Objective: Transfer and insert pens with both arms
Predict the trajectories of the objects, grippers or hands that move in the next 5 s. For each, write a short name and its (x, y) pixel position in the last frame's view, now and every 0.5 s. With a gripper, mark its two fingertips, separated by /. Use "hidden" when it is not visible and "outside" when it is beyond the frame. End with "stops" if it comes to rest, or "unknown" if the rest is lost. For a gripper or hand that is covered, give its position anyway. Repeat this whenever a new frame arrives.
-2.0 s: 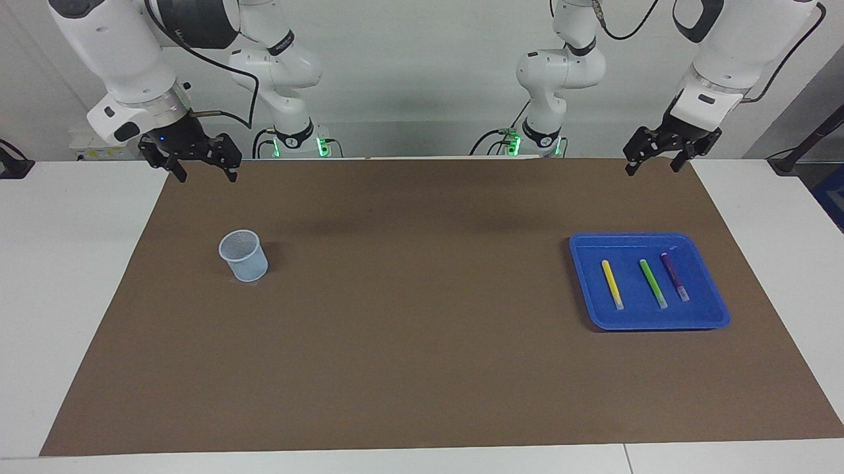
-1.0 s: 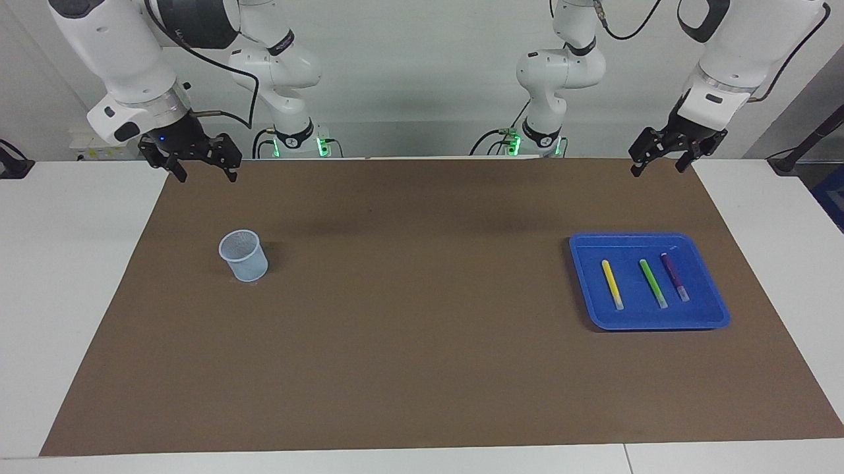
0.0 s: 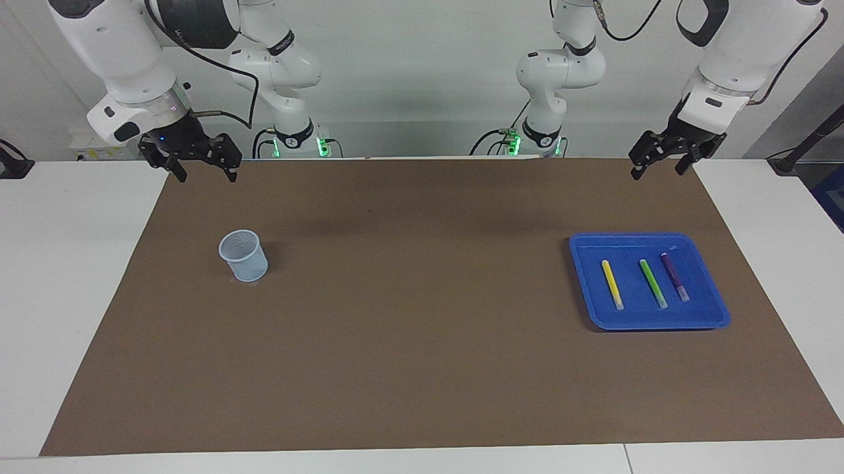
yellow pen: (612, 284) (612, 284) (612, 284) (612, 284) (612, 284) (612, 284) (612, 284) (612, 284) (615, 284) (615, 279) (610, 261)
robot's left gripper: (638, 176)/(679, 171) (626, 185)/(665, 180) (614, 203)/(651, 200) (613, 237)/(649, 234) (607, 264)/(642, 262) (600, 283)/(634, 281) (599, 288)/(631, 286) (606, 290)/(628, 289) (614, 291)/(621, 291) (614, 287)/(620, 286) (612, 269)/(618, 267)

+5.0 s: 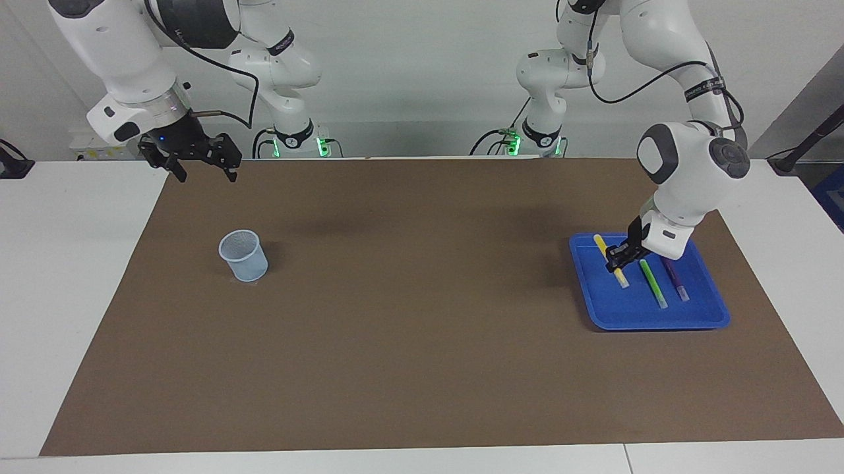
yellow pen: (611, 261) (578, 236) (531, 209) (500, 193) (481, 178) (470, 174) (465, 172) (464, 171) (463, 170) (452, 172) (378, 178)
robot's left gripper: (612, 269)/(618, 268) (585, 243)/(588, 239) (536, 219)/(537, 214) (505, 203)/(505, 197) (486, 187)/(485, 182) (476, 183)/(475, 177) (469, 181)/(468, 175) (469, 180)/(469, 174) (469, 178)/(468, 173) (470, 182)/(471, 162) (503, 182)/(509, 167)
robot's right gripper: (186, 179)/(232, 179) (186, 179)/(232, 179) (206, 170)/(253, 164) (294, 179)/(334, 166) (386, 162)/(423, 150) (423, 159)/(457, 149) (438, 164)/(468, 157) (445, 167)/(461, 164) (450, 165)/(458, 164) (447, 166)/(454, 165) (375, 180)/(383, 178)

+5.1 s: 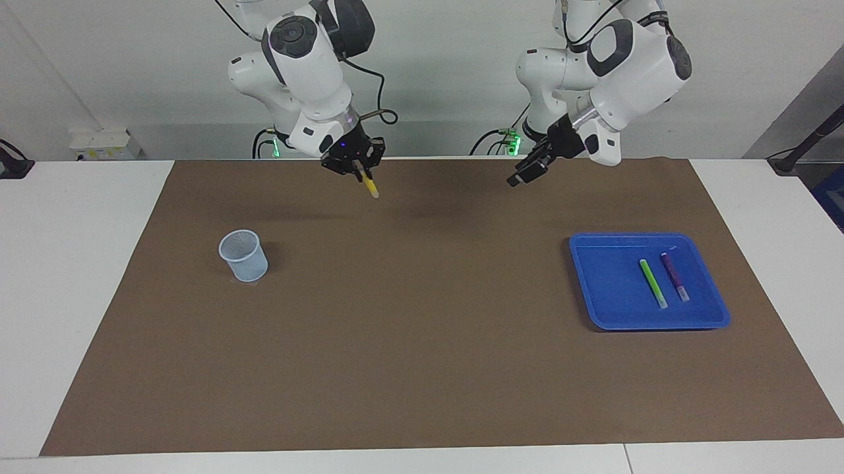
yellow pen: (367, 179) (287, 186) (230, 218) (233, 235) (239, 249) (241, 260) (242, 264) stops
green pen: (653, 283) (653, 283) (653, 283) (653, 283) (653, 283) (653, 283) (653, 283) (653, 283) (652, 283) (655, 276) (644, 259)
robot's left gripper: (510, 183)/(518, 169) (569, 187)/(585, 183) (621, 193)/(644, 192) (647, 225)/(671, 225) (650, 252)/(673, 252) (647, 271)/(670, 270) (646, 282)/(669, 281) (647, 288)/(669, 287) (653, 291)/(659, 291) (655, 284)/(661, 284) (648, 269)/(654, 268)
robot's right gripper: (364, 180)/(372, 177) (284, 186)/(292, 183) (224, 219)/(231, 214) (230, 229)/(237, 224) (240, 237)/(247, 233) (225, 239)/(252, 224) (245, 208)/(274, 190) (264, 199)/(294, 183) (292, 192)/(327, 177) (328, 188)/(364, 177) (352, 182)/(386, 177)

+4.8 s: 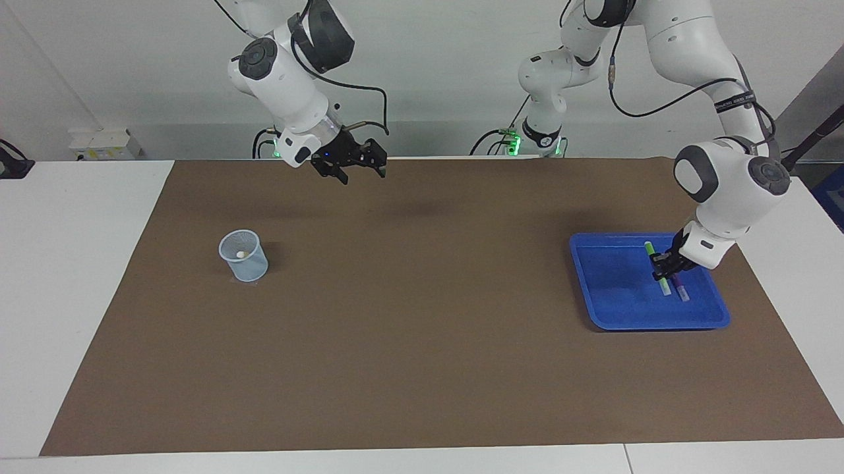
green pen: (658, 267) (625, 248) (588, 229) (557, 207) (527, 196) (509, 189) (503, 184) (504, 182) (504, 183) (474, 193) (404, 191)
robot's left gripper: (659, 276)/(665, 276) (629, 257)/(633, 254) (591, 239)/(593, 234) (562, 217)/(562, 211) (531, 205)/(530, 199) (517, 198)/(516, 193) (510, 194)/(510, 188) (514, 192)/(513, 187) (513, 193)/(513, 185) (523, 194)/(523, 182) (556, 195)/(563, 187)
robot's right gripper: (348, 182)/(383, 176) (364, 182)/(396, 178) (396, 178)/(425, 178) (422, 174)/(447, 171) (462, 163)/(483, 157) (483, 171)/(506, 164) (493, 180)/(511, 175) (499, 181)/(505, 180) (499, 182)/(505, 180) (477, 192)/(483, 190) (403, 197)/(410, 196)

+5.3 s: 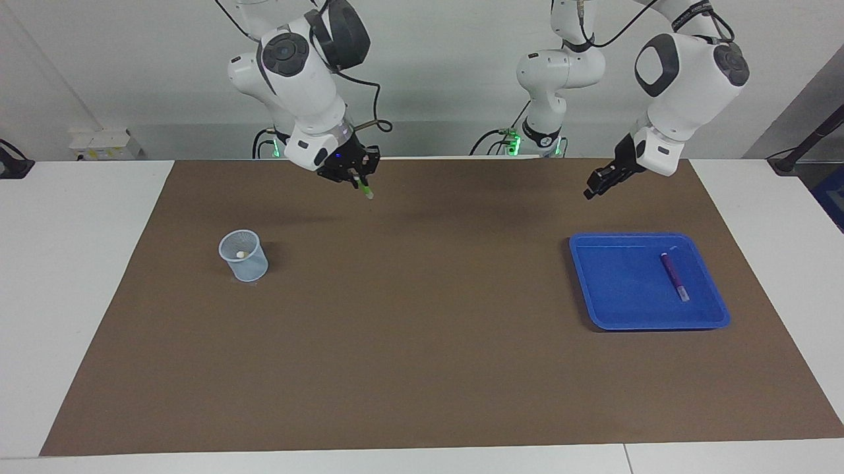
green pen: (361, 182) (280, 181) (245, 205) (239, 230) (245, 245) (249, 258) stops
purple pen: (674, 276) (674, 276) (674, 276) (674, 276) (674, 276) (674, 276) (677, 276) (671, 267) (617, 246) (557, 223) (523, 195)
robot's left gripper: (589, 195)/(600, 191) (656, 195)/(672, 194) (677, 223)/(694, 223) (677, 252)/(692, 251) (671, 275)/(690, 273) (675, 282)/(690, 282) (678, 284)/(686, 283) (673, 274)/(681, 273) (620, 257)/(624, 252) (563, 235)/(564, 229) (528, 205)/(528, 199)
robot's right gripper: (358, 186)/(366, 184) (277, 188)/(284, 185) (236, 209)/(243, 204) (236, 228)/(242, 223) (243, 239)/(249, 234) (238, 239)/(254, 226) (241, 206)/(258, 192) (273, 200)/(291, 188) (315, 188)/(334, 179) (344, 192)/(362, 183) (409, 182)/(426, 174)

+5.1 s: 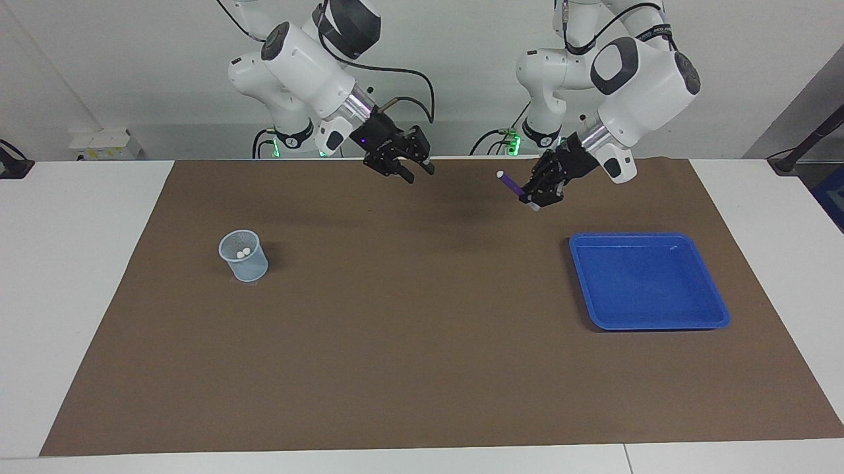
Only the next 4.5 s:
purple pen: (518, 191) (499, 183) (489, 179) (489, 179) (491, 178) (491, 178) (485, 180) (423, 181) (341, 180) (261, 186)
robot's left gripper: (524, 203)/(524, 196) (505, 193)/(504, 186) (496, 190)/(495, 183) (496, 189)/(495, 182) (496, 188)/(496, 181) (497, 188)/(496, 181) (501, 195)/(498, 170) (520, 197)/(523, 171) (602, 193)/(616, 178) (627, 188)/(653, 177)
robot's right gripper: (414, 181)/(432, 173) (455, 167)/(475, 157) (475, 166)/(496, 156) (477, 170)/(490, 164) (476, 173)/(485, 169) (477, 172)/(483, 170) (474, 174)/(481, 171) (420, 188)/(427, 185) (335, 180)/(342, 177) (259, 188)/(265, 183)

